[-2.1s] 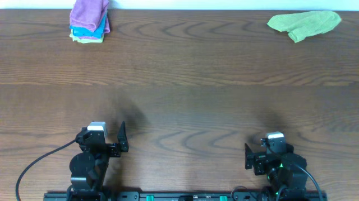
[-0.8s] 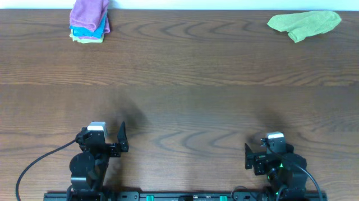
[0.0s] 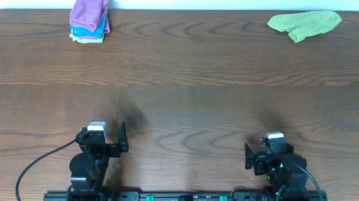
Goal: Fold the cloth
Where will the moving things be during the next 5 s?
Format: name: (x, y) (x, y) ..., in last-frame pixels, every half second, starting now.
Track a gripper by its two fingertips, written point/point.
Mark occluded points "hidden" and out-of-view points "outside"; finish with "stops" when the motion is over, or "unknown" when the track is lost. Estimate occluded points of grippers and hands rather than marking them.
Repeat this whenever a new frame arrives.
light green cloth: (305, 24) (305, 24) (305, 24) (305, 24) (305, 24) (305, 24) (305, 24) (305, 24) (304, 24) (300, 22) (275, 20)
robot's right gripper: (246, 145)/(274, 140) (270, 112)/(297, 120) (291, 88)/(314, 105) (296, 51)/(317, 67) (300, 21)/(318, 35) (292, 24)/(303, 34) (299, 25)/(299, 25) (298, 27)/(305, 34) (302, 32)/(302, 32) (299, 20)/(299, 20) (260, 4)/(260, 4)

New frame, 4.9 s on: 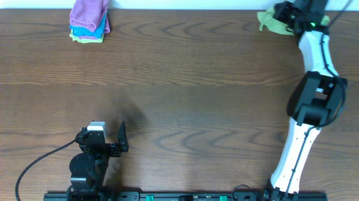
light green cloth: (289, 21) (235, 15) (235, 35) (204, 63) (188, 100) (191, 115) stops
robot's right gripper: (274, 5)/(274, 5) outside (235, 11)/(235, 11) (227, 37)/(227, 37) (209, 56)/(225, 48) (207, 70)/(225, 61) (196, 88)/(212, 76) (209, 100)/(226, 84) (225, 125)/(245, 107) (223, 142)/(236, 135) (214, 131)/(226, 127)

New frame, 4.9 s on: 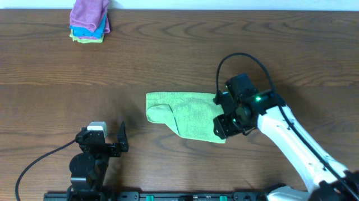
light green cloth: (191, 115) (191, 115) (191, 115) (188, 109) (191, 104) (195, 98) (195, 94) stops
robot's left gripper: (95, 121)/(123, 123) (95, 121)/(123, 123) (95, 121)/(123, 123) (95, 121)/(123, 123) (95, 121)/(123, 123) (95, 121)/(123, 123) (95, 121)/(123, 123) (95, 121)/(123, 123) (95, 121)/(123, 123) (96, 121)/(123, 123) (112, 124)/(134, 125)
robot's right gripper: (215, 133)/(228, 128) (214, 138)/(225, 135) (218, 138)/(219, 137) (214, 119)/(214, 119) (223, 78)/(223, 78) (212, 60)/(212, 60) (196, 48)/(218, 45) (204, 44)/(220, 41) (209, 57)/(229, 51) (216, 101)/(236, 88) (232, 134)/(259, 117)

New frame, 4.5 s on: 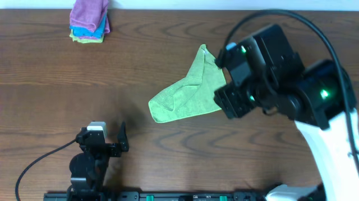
robot's left gripper: (96, 121)/(123, 123) (112, 124)/(134, 125) (126, 125)/(144, 129) (134, 114)/(155, 119) (158, 93)/(180, 102) (167, 95)/(189, 104) (175, 98)/(194, 106) (175, 99)/(193, 107) (178, 100)/(188, 103) (182, 101)/(183, 101) (175, 77)/(176, 77)
robot's right gripper: (216, 101)/(236, 88) (232, 134)/(259, 117) (233, 144)/(265, 125) (235, 133)/(269, 115) (236, 134)/(270, 115) (241, 137)/(275, 115) (239, 129)/(274, 109) (239, 129)/(273, 110) (240, 128)/(272, 110) (241, 127)/(271, 111) (238, 125)/(268, 109)

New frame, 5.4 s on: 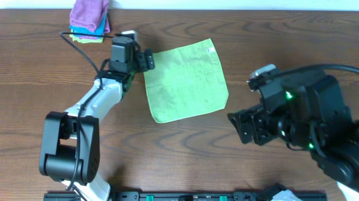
light green cloth: (185, 80) (185, 80) (185, 80) (185, 80) (185, 80) (185, 80) (185, 80) (185, 80) (184, 83) (179, 87) (174, 91)
robot's left gripper: (128, 56)/(150, 53) (136, 83)/(157, 79) (139, 94)/(161, 91) (150, 117)/(170, 116) (149, 126)/(164, 119) (153, 130)/(165, 120) (153, 127)/(163, 117) (156, 126)/(163, 117) (156, 124)/(156, 124) (131, 124)/(132, 123) (125, 128)/(133, 123)
robot's right gripper: (229, 116)/(258, 102) (223, 97)/(253, 86) (231, 82)/(257, 82) (232, 82)/(254, 84) (230, 83)/(251, 84) (230, 83)/(251, 85) (230, 83)/(251, 85) (230, 84)/(251, 86) (230, 86)/(251, 86) (224, 104)/(244, 103) (210, 118)/(229, 114)

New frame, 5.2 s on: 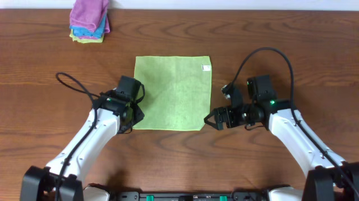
robot's left gripper: (126, 122)/(135, 116) (133, 111)/(144, 105) (135, 114)/(146, 109) (136, 112)/(146, 107) (135, 114)/(146, 109) (135, 115)/(145, 110) (135, 116)/(145, 111) (122, 121)/(133, 116) (120, 129)/(131, 125) (125, 130)/(135, 125) (129, 128)/(135, 125)
robot's right gripper: (205, 121)/(222, 116) (196, 118)/(212, 116) (193, 113)/(208, 112) (188, 121)/(201, 121) (187, 124)/(200, 126) (196, 116)/(208, 119) (200, 122)/(212, 125) (204, 128)/(217, 130) (205, 130)/(217, 131) (202, 130)/(215, 130) (201, 129)/(216, 130)

